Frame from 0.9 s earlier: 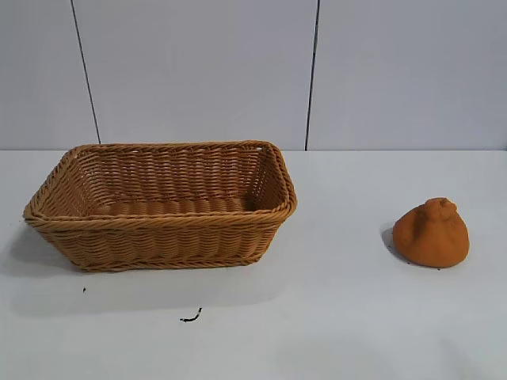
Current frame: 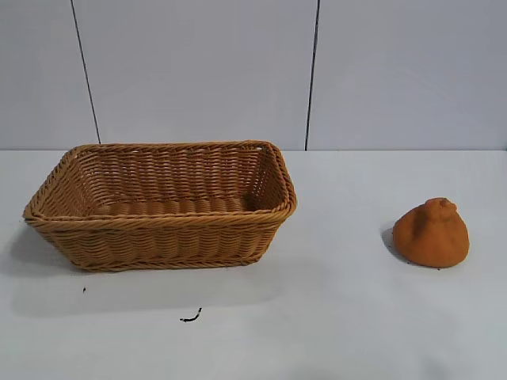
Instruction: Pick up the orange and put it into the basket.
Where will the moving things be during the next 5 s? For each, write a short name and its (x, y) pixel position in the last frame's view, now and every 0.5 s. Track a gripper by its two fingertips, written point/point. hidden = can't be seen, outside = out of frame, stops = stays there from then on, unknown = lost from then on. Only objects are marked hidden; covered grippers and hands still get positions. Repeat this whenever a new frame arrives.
orange with knobby top: (431, 234) (431, 234) (431, 234) (431, 233) (441, 205) (422, 103) (326, 68) (213, 113) (195, 178) (197, 206) (199, 210)
black robot gripper: outside (480, 95)/(505, 109) (438, 161)/(496, 175) (416, 227)/(474, 234) (435, 212)/(469, 203) (417, 110)/(451, 96) (321, 78)/(354, 62) (211, 126)/(239, 111) (193, 187)/(217, 175) (174, 192)/(237, 183) (232, 136)/(307, 131)

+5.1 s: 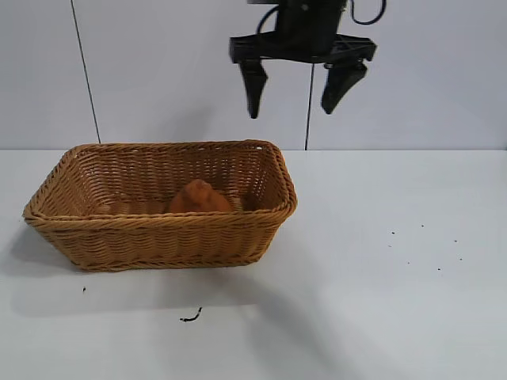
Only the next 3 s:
black robot gripper: (253, 118)/(328, 114) (342, 132)/(420, 131) (429, 149)/(505, 151) (490, 190)/(505, 197) outside outside outside

